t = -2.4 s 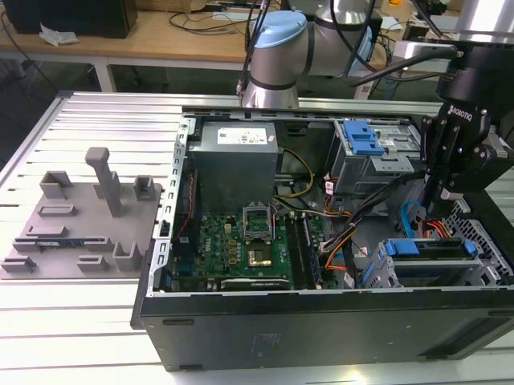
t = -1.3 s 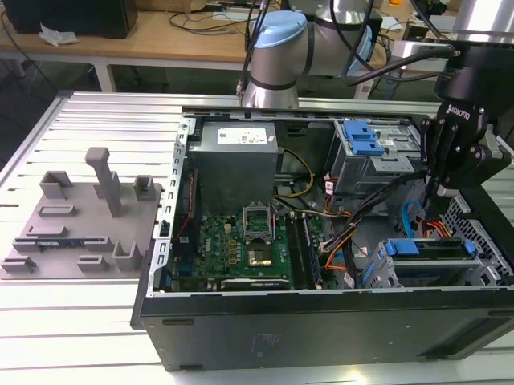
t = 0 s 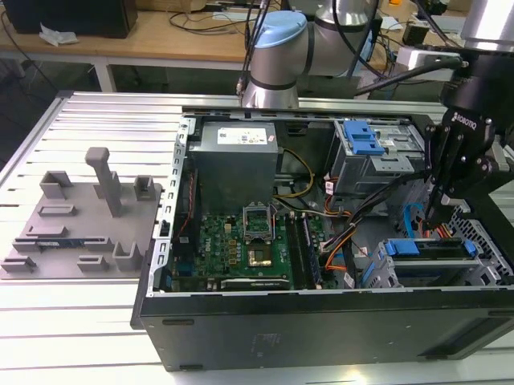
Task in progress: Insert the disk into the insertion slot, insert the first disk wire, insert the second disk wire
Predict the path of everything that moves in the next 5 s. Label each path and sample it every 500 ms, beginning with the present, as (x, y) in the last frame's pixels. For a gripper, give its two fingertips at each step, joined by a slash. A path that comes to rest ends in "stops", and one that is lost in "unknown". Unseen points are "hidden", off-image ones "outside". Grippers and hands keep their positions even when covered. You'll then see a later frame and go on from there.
gripper: (438, 213)/(441, 216) (439, 214)/(441, 217) (439, 216)/(441, 220) (439, 218)/(441, 222) (440, 218)/(442, 221) (441, 219)/(444, 223) (441, 219)/(444, 223) (441, 222)/(444, 226) stops

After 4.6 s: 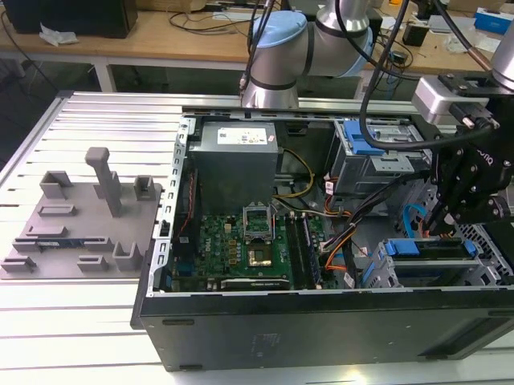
gripper: (439, 223)/(442, 227) (439, 223)/(442, 227) (440, 225)/(442, 229) (440, 227)/(443, 231) (441, 228)/(443, 233) (441, 229)/(443, 233) (441, 230)/(443, 234) (441, 231)/(443, 235) stops

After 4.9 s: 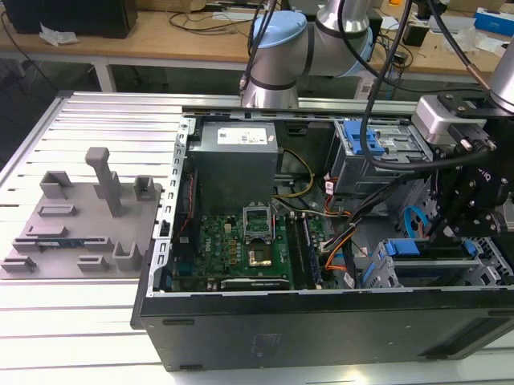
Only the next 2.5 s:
gripper: (439, 234)/(442, 238) (439, 235)/(441, 239) (438, 237)/(440, 241) (441, 225)/(449, 238) (452, 214)/(457, 222) (458, 212)/(458, 212)

